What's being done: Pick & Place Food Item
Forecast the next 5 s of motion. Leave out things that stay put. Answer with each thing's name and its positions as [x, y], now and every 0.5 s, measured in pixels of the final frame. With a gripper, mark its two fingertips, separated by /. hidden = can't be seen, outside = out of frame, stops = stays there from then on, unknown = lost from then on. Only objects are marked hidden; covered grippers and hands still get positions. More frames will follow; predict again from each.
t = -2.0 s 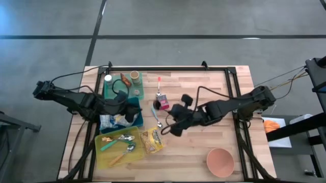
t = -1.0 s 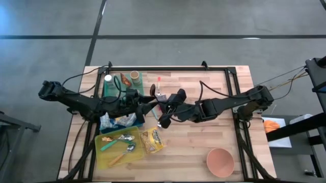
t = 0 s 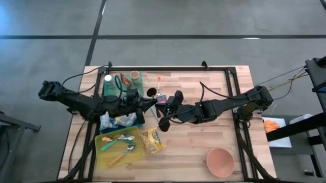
dark brown spoon: [154, 101] [152, 108] [139, 117] [129, 129] [122, 140] [119, 147] [120, 151] [121, 152] stops
robot's left gripper: [157, 102]/[157, 102] [155, 107]/[155, 107] [142, 119]/[142, 119] [130, 136]/[130, 137] [125, 144]/[125, 144] [122, 144]/[122, 145] [123, 150]/[124, 151] [124, 151]/[124, 151] [124, 151]/[124, 152] [122, 151]/[124, 155] [122, 141]/[122, 148]
robot's right gripper: [156, 103]/[156, 103] [153, 109]/[158, 102] [164, 109]/[170, 101] [175, 109]/[181, 102] [178, 112]/[184, 105] [179, 113]/[185, 107] [179, 114]/[185, 107] stops

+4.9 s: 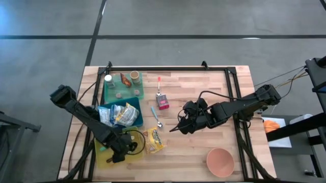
robot's left gripper: [122, 145]/[122, 152] [121, 137]/[120, 144] [123, 140]/[122, 145] [124, 140]/[123, 145] [122, 141]/[121, 144] [119, 146]/[119, 146] [115, 148]/[115, 149] [113, 157]/[114, 157] [123, 142]/[123, 142] [131, 140]/[132, 140] [128, 137]/[128, 136]
robot's right gripper: [179, 116]/[185, 109] [179, 116]/[185, 109] [179, 116]/[185, 109] [179, 116]/[185, 109] [179, 116]/[185, 109] [179, 116]/[185, 109] [180, 117]/[185, 109] [183, 113]/[188, 104] [196, 106]/[199, 96] [210, 98]/[213, 88] [215, 99]/[217, 89]

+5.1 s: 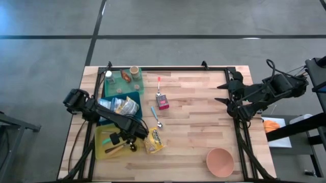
robot's left gripper: [127, 136]/[128, 136] [127, 134]/[129, 133] [128, 135]/[132, 134] [129, 135]/[137, 136] [127, 126]/[126, 134] [133, 117]/[135, 122] [144, 108]/[143, 113] [155, 109]/[150, 116] [154, 111]/[150, 116] [155, 107]/[151, 112] [154, 109]/[151, 113]
robot's right gripper: [215, 99]/[217, 89] [214, 99]/[216, 89] [214, 99]/[216, 89] [214, 102]/[215, 92] [210, 105]/[211, 95] [198, 102]/[204, 95] [199, 101]/[204, 94] [198, 100]/[204, 94] stops

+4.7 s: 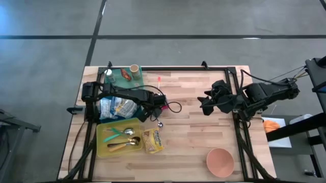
robot's left gripper: [154, 109]/[150, 113] [153, 111]/[152, 113] [153, 112]/[152, 114] [154, 111]/[151, 115] [154, 112]/[150, 116] [152, 112]/[149, 116] stops

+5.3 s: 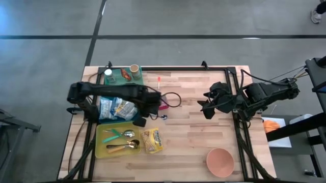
blue-handled spoon: [155, 113] [134, 125] [129, 129] [123, 133] [118, 137] [116, 138] [114, 139] stops
robot's left gripper: [149, 114]/[148, 115] [128, 124]/[128, 125] [113, 134]/[113, 135] [116, 136]/[116, 138] [117, 137]/[117, 138] [118, 136]/[118, 137] [117, 135]/[118, 142] [128, 129]/[129, 137] [145, 122]/[146, 129] [152, 124]/[152, 132] [153, 119]/[155, 126]

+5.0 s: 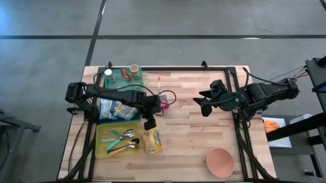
robot's left gripper: [153, 119]/[155, 126] [153, 120]/[155, 127] [153, 120]/[155, 127] [153, 121]/[155, 127] [153, 121]/[155, 127] [153, 122]/[154, 129] [153, 122]/[154, 129] [149, 122]/[150, 129] [151, 122]/[152, 129] [151, 124]/[152, 131] [157, 127]/[157, 135]

